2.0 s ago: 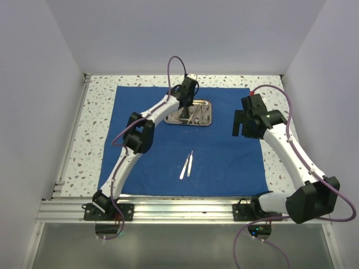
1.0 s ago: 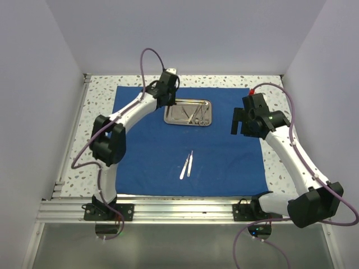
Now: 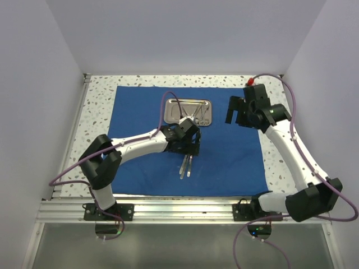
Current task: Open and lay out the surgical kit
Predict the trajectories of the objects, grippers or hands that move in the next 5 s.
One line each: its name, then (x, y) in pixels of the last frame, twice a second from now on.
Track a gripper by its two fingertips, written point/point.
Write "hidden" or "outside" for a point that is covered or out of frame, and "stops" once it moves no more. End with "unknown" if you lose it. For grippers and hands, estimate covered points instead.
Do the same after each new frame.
pointed steel scissors: (203, 114) (203, 114) (203, 114) (203, 114) (203, 114) (205, 113) (210, 115) (217, 134) (200, 111) (202, 113) (204, 113)
robot's left gripper: (179, 151)/(196, 153) (147, 113)/(165, 111) (138, 116)/(156, 114) (137, 118)/(154, 116) (137, 119)/(154, 117) (137, 119)/(154, 117) (138, 119)/(155, 117) (139, 121)/(156, 119) stops
robot's right gripper: (228, 120)/(249, 124) (203, 103)/(218, 104) (202, 108)/(210, 108) (201, 114)/(207, 114) (203, 115)/(204, 115) (204, 114)/(206, 114) (210, 110)/(212, 110) (218, 133)/(220, 133) (199, 108)/(200, 108) (202, 111)/(207, 111) (204, 111)/(207, 112)

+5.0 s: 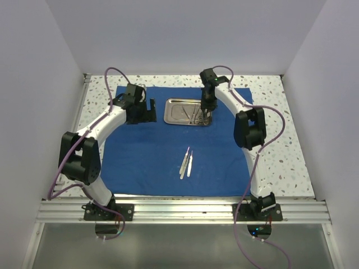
robot's left gripper: (139, 122)/(155, 121) (139, 122)/(155, 120) (139, 121)/(156, 120) (139, 121)/(156, 120) (139, 121)/(156, 120) (139, 121)/(156, 120) (139, 122)/(156, 120) (138, 122)/(155, 120) (138, 122)/(155, 120) (136, 129)/(153, 127) (133, 131)/(150, 130)
robot's right gripper: (204, 112)/(207, 112) (202, 113)/(204, 114) (204, 113)/(205, 113) (203, 104)/(205, 104) (197, 107)/(209, 108) (200, 113)/(207, 113) (199, 113)/(204, 113) (203, 112)/(203, 112) (202, 102)/(203, 102) (194, 100)/(201, 100) (194, 107)/(201, 108)

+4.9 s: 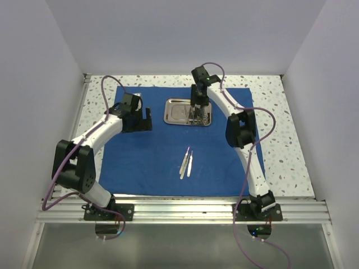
steel surgical scissors: (199, 114) (198, 114) (199, 113) (207, 124) (223, 159) (227, 169) stops
pointed steel scissors: (203, 110) (203, 110) (203, 110) (203, 110) (203, 110) (203, 110) (203, 110) (203, 110) (203, 110) (204, 106) (215, 112)
robot's left gripper: (133, 131)/(150, 129) (131, 134)/(148, 132) (131, 133)/(148, 131) (131, 127)/(148, 125) (131, 118)/(149, 116) (126, 111)/(144, 108) (124, 123)/(142, 121) (126, 129)/(143, 126) (126, 130)/(143, 128) (126, 129)/(143, 127) (127, 126)/(144, 123)
robot's right gripper: (194, 107)/(201, 107) (197, 109)/(199, 109) (196, 107)/(197, 107) (210, 116)/(211, 116) (221, 160)/(231, 161) (206, 114)/(223, 116) (194, 106)/(204, 107) (199, 104)/(208, 105) (202, 105)/(204, 105) (204, 101)/(206, 101) (214, 99)/(216, 99)

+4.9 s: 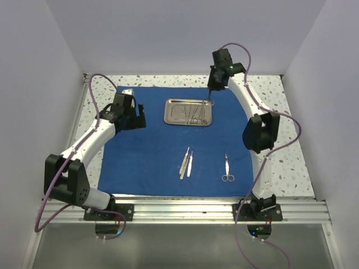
pointed steel scissors: (210, 96) (228, 155) stops
ring-handled steel clamp: (201, 115) (201, 115) (201, 115) (201, 115) (201, 115) (201, 115) (199, 115) (198, 115) (200, 111) (217, 133) (227, 158)
robot's left gripper: (127, 127)/(144, 124) (126, 122)/(144, 120) (127, 115)/(144, 113) (127, 119)/(145, 118) (128, 129)/(145, 127) (129, 129)/(146, 128) (128, 129)/(145, 127) (127, 129)/(144, 128) (126, 128)/(143, 126) (128, 115)/(145, 113) (150, 97)/(166, 98)
robot's right gripper: (210, 89)/(211, 89) (226, 149)/(228, 149) (220, 143)/(237, 146) (202, 93)/(216, 96) (200, 97)/(209, 99) (200, 104)/(206, 105) (201, 105)/(203, 106) (201, 105)/(201, 105) (200, 101)/(201, 101) (216, 117)/(217, 117) (223, 149)/(234, 150)

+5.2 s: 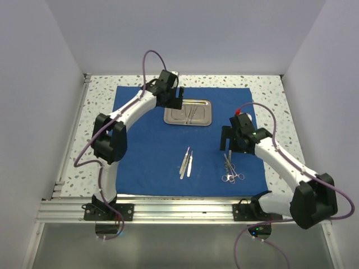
thin steel tweezers: (187, 114) (187, 114) (187, 114) (187, 115) (187, 115) (185, 114) (181, 114) (177, 116) hidden hidden (178, 115)
broad steel tweezers: (192, 115) (192, 115) (192, 115) (189, 115) (188, 115) (186, 115) (182, 115) (176, 116) hidden hidden (180, 113)
robot's left gripper: (163, 105)/(179, 107) (176, 109)/(191, 111) (181, 117)/(194, 119) (184, 116)/(188, 117) (185, 116)/(187, 117) (185, 116)/(186, 116) (179, 104)/(183, 106) (165, 112)/(177, 117) (163, 116)/(175, 122) (170, 111)/(180, 116) (169, 115)/(176, 118)
robot's right gripper: (223, 148)/(242, 150) (230, 142)/(250, 144) (234, 150)/(254, 152) stops

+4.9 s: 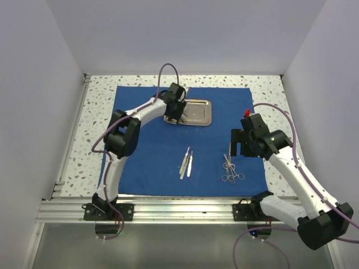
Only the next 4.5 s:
thin steel tweezers: (178, 115) (178, 114) (174, 114) hidden hidden (153, 157) stops
robot's left gripper: (169, 115)/(177, 118) (174, 116)/(177, 117) (173, 116)/(173, 116) (166, 123)/(166, 123) (154, 138)/(154, 138) (147, 160)/(163, 161) (176, 119)/(192, 119) (173, 110)/(186, 108) (174, 109)/(186, 107) (180, 105)/(182, 105)
robot's right gripper: (234, 153)/(255, 153) (233, 153)/(254, 154) (233, 153)/(253, 154) (230, 152)/(250, 153) (229, 152)/(249, 153) (231, 153)/(251, 155) (236, 157)/(257, 158) (242, 155)/(264, 156) stops

